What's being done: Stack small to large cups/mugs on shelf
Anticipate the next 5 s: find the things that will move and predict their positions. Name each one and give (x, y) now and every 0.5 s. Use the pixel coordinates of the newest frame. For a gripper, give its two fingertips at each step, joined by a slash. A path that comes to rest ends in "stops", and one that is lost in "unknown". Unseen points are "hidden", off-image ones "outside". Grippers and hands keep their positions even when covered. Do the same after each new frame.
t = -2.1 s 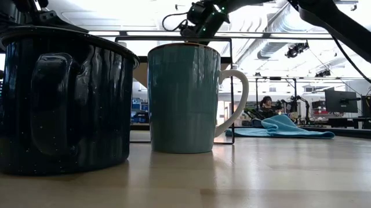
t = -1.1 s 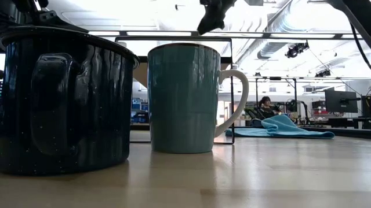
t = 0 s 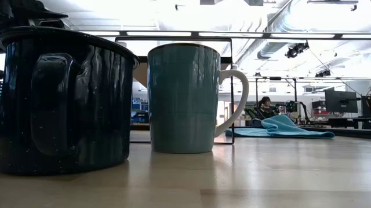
robot's left gripper: (73, 21)/(66, 1) (78, 26)/(72, 7) (78, 26)/(72, 7) (81, 28)/(75, 10) (86, 16)/outside (92, 17)/(86, 1) (76, 10)/outside outside outside (76, 13)/outside (74, 25)/outside

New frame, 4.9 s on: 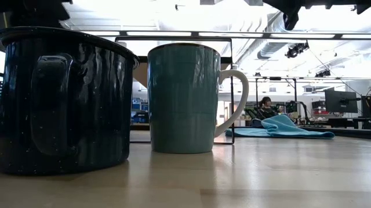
dark blue speckled enamel mug: (65, 101) (65, 101) (65, 101) (65, 101) (65, 101) (65, 101) (65, 101) (65, 101) (64, 101) (64, 101) (54, 102)
robot's left gripper: (76, 20)/outside (78, 31)/(73, 5) (88, 49)/(87, 29) (80, 48)/(78, 25) (84, 44)/(83, 28) (79, 31)/(78, 17) (76, 41)/(75, 29) (75, 51)/(75, 40) (75, 59)/(75, 48) (76, 59)/(77, 49) (68, 71)/(70, 63)
robot's right gripper: outside outside outside/(263, 3) outside/(263, 3) outside/(263, 3) outside/(263, 6) outside/(266, 6) stops

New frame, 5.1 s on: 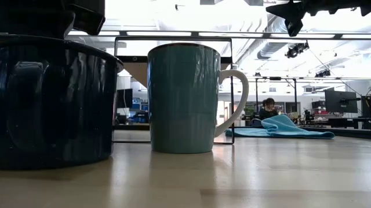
dark blue speckled enamel mug: (51, 102) (51, 102) (52, 102) (62, 103) (72, 103) (67, 101) (58, 75) (72, 31) (123, 6) (165, 13) (180, 25)
robot's left gripper: (65, 74)/(67, 66) (69, 73)/(71, 65) (77, 68)/(78, 65) (78, 68)/(78, 68) (69, 76)/(70, 75) (69, 76)/(69, 76) (61, 39)/(61, 39) outside outside outside (164, 12)/(164, 12)
robot's right gripper: outside/(266, 8) outside/(266, 9) outside/(266, 10) outside/(266, 11) (271, 1)/(266, 12) (272, 5)/(268, 16) (272, 7)/(268, 17) (272, 8)/(268, 18) (274, 14)/(270, 25) (279, 28)/(276, 38) (282, 34)/(279, 44)

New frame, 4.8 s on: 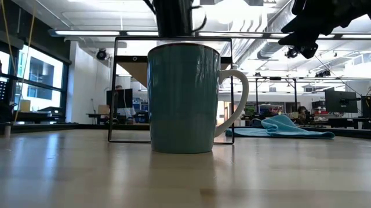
dark blue speckled enamel mug: (176, 18) (184, 32) (183, 37) (182, 39) (180, 46) (179, 53) (178, 53) (177, 55) (178, 55) stops
robot's left gripper: (159, 2)/(159, 2) (167, 18)/(167, 18) (168, 24)/(169, 24) (165, 29)/(165, 29) (163, 31)/(164, 31) (165, 40)/(165, 40) (162, 41)/(163, 40) (164, 44)/(164, 44) stops
robot's right gripper: (281, 32)/(278, 42) (286, 37)/(283, 47) (287, 39)/(284, 49) (288, 41)/(286, 51) (287, 41)/(285, 51) (288, 42)/(285, 52) (289, 43)/(286, 53) (290, 46)/(288, 55) stops

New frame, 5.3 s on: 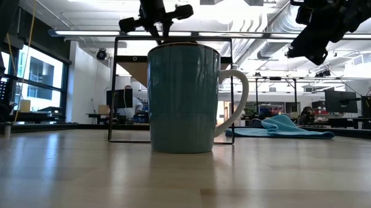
robot's left gripper: (166, 44)/(167, 43) (166, 44)/(167, 43) (170, 53)/(172, 53) (171, 52)/(172, 52) (168, 48)/(169, 48) (164, 49)/(165, 49) (164, 49)/(165, 49) (163, 49)/(166, 49) stops

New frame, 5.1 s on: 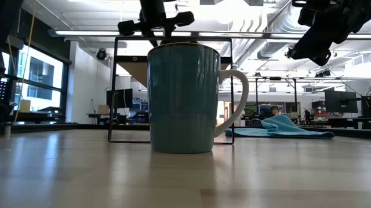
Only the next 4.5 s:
robot's left gripper: (162, 50)/(167, 49) (162, 49)/(167, 48) (165, 46)/(166, 46) (167, 46)/(170, 45) (168, 45)/(170, 45) (167, 45)/(170, 44) (165, 46)/(172, 44) (163, 47)/(175, 43) (163, 47)/(181, 41) (159, 30)/(176, 23)

